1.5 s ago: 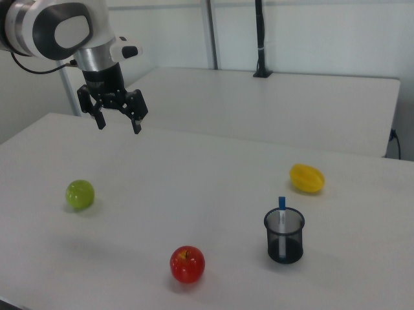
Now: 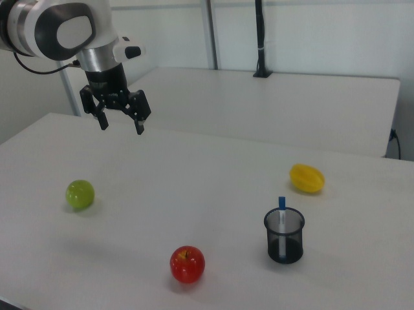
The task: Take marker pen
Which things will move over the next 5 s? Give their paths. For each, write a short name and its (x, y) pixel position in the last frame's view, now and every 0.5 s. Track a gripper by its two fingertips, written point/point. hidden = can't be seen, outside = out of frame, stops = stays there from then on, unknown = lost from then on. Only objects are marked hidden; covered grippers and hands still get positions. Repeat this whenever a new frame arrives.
blue and white marker pen: (282, 227) (282, 227) (282, 227) (282, 227) (282, 227) (282, 227) (282, 227) (281, 228) (278, 228) (278, 216) (280, 186)
black mesh pen holder: (284, 235) (284, 235) (284, 235) (284, 235) (284, 235) (284, 235) (284, 235) (281, 235) (277, 235) stops
gripper: (140, 132)/(108, 128) (151, 129)/(118, 125) (188, 118)/(156, 114) (230, 120)/(199, 116) (261, 142)/(238, 138) (274, 166)/(257, 162) (287, 184)/(270, 182) (289, 197)/(272, 195) (284, 201)/(277, 200) (284, 199)/(278, 198) (287, 163)/(280, 163)

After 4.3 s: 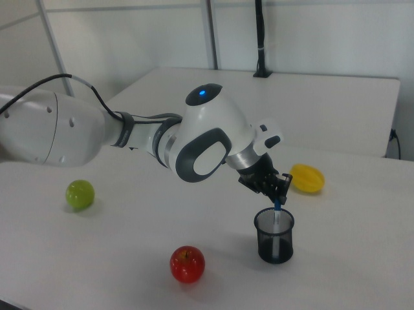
blue and white marker pen: (277, 229) (279, 198) (268, 174) (204, 174) (140, 174) (118, 185) (109, 199) (103, 211) (104, 214) stops
gripper: (284, 201)/(277, 200) (287, 183)/(280, 182) (281, 138)/(274, 137) (217, 125)/(210, 125) (154, 145)/(148, 143) (114, 169)/(108, 167) (109, 185)/(104, 183) (119, 192)/(111, 190) (129, 184)/(104, 177) (129, 156)/(102, 150) (122, 133)/(93, 126)

